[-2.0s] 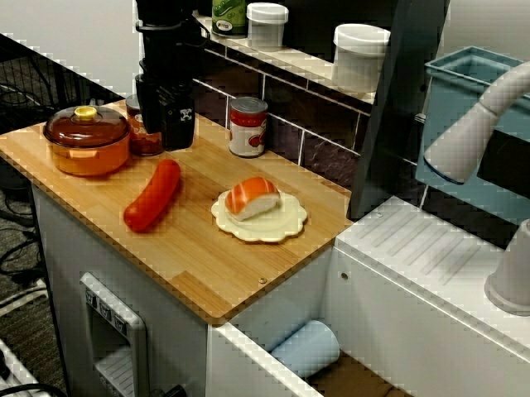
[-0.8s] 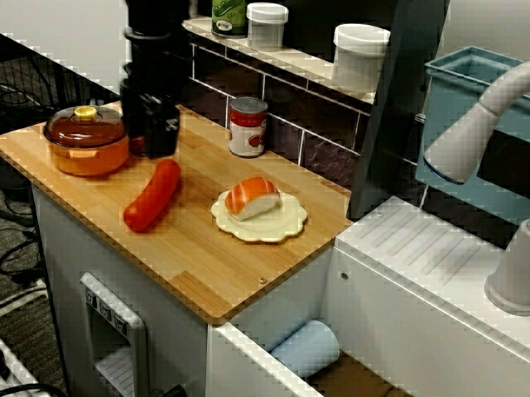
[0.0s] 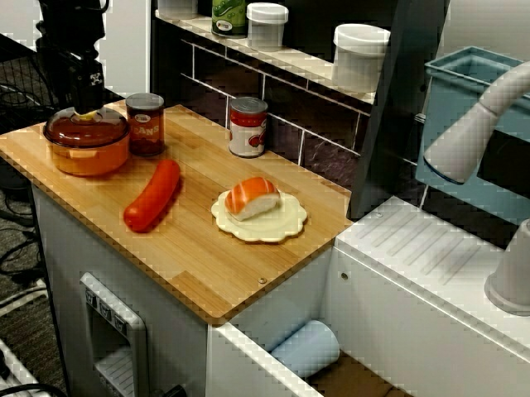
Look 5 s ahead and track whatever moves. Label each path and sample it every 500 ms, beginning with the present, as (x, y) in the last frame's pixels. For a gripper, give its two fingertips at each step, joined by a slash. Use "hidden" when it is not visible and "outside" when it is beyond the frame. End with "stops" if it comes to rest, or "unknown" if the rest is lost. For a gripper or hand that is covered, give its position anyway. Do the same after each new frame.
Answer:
glass lid with yellow knob: (86, 127) (86, 127) (89, 128) (93, 129) (107, 128) (138, 125) (170, 133) (203, 145) (221, 157) (218, 170) (215, 170)
black robot gripper: (61, 97)/(87, 112) (65, 107)/(93, 123) (75, 112)/(105, 129) (83, 114)/(103, 125) (101, 113)/(114, 122) (133, 111)/(146, 119) (164, 119)/(178, 128) (194, 130)/(210, 140) (211, 137)/(230, 147) (202, 139)/(229, 151) (193, 149)/(225, 164)

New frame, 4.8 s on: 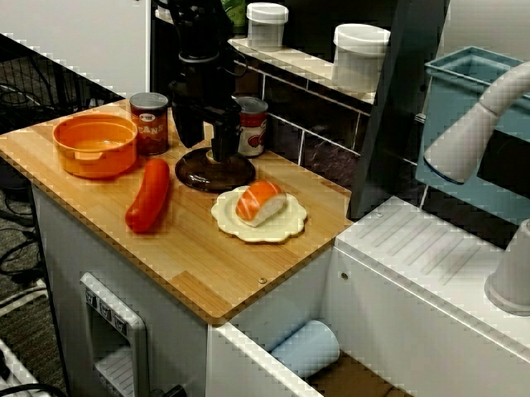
salmon sushi: (261, 203) (261, 203) (261, 203) (261, 203) (261, 203) (261, 203) (261, 203) (258, 202) (252, 201) (247, 199) (221, 182)
black robot gripper: (190, 146)/(222, 160) (198, 154)/(231, 171) (206, 163)/(239, 182) (214, 173)/(249, 193) (221, 178)/(260, 196) (228, 183)/(268, 200) (233, 189)/(272, 206) (231, 195)/(268, 211) (226, 201)/(260, 215) (222, 206)/(252, 219) (196, 189)/(224, 202)

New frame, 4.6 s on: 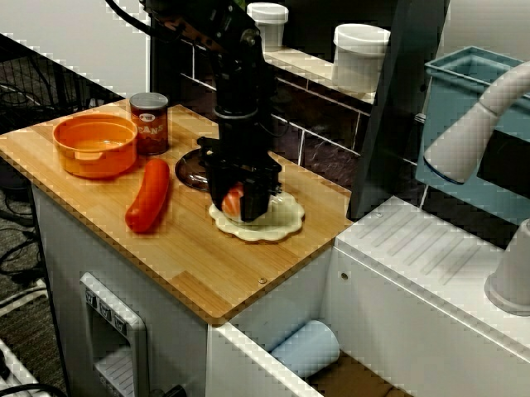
salmon sushi: (246, 198) (215, 178) (184, 158) (154, 141) (127, 119) (108, 105) (107, 115) (105, 133) (99, 146) (95, 148) (91, 150)
black robot gripper: (221, 208)/(251, 220) (190, 185)/(217, 198) (159, 162)/(183, 176) (128, 143)/(152, 157) (99, 122)/(123, 136) (81, 110)/(105, 122) (79, 120)/(104, 133) (82, 133)/(107, 147) (91, 130)/(120, 146) (111, 121)/(140, 136) (132, 112)/(160, 127)

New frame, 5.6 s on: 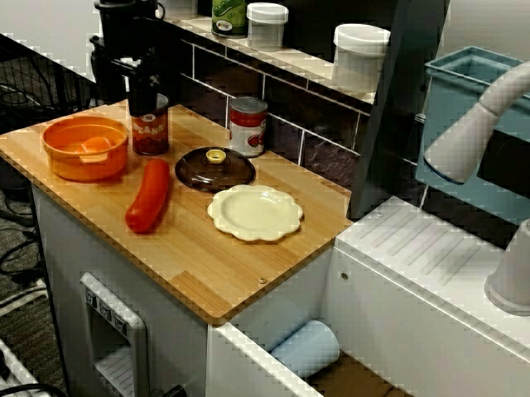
black robot gripper: (112, 103)/(142, 115) (96, 83)/(128, 93) (87, 76)/(120, 87) (84, 80)/(117, 93) (86, 79)/(115, 93) (90, 78)/(114, 91) (95, 80)/(107, 86) (102, 89)/(110, 93) (117, 109)/(124, 112) (127, 106)/(135, 109) (128, 108)/(137, 111)

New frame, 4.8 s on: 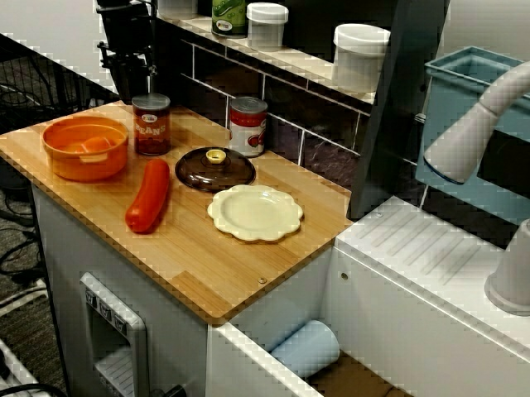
can of beans: (152, 125) (156, 130) (158, 136) (156, 145) (156, 152) (157, 156) (159, 160) (162, 163) (165, 167) stops
red sausage: (150, 196) (150, 196) (150, 196) (151, 202) (152, 205) (154, 205) (155, 205) stops
black robot gripper: (127, 103)/(136, 106) (130, 116)/(139, 119) (132, 127)/(141, 130) (132, 134)/(142, 138) (132, 137)/(141, 141) (132, 141)/(141, 144) (132, 143)/(141, 147) (132, 146)/(142, 149) (134, 151)/(143, 154) (129, 153)/(140, 158) (121, 153)/(133, 160)

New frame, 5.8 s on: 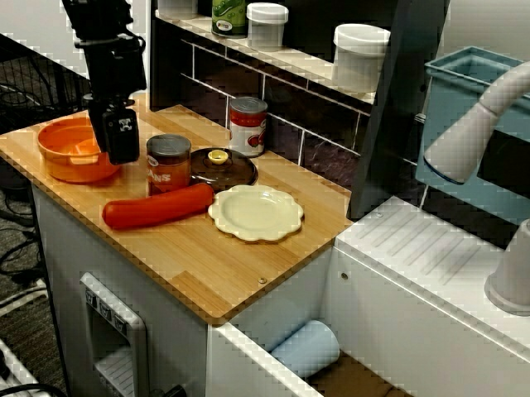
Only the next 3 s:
black robot gripper: (108, 152)/(123, 163) (112, 165)/(131, 183) (118, 179)/(142, 203) (122, 183)/(145, 205) (125, 189)/(146, 211) (128, 196)/(146, 217) (131, 203)/(147, 222)

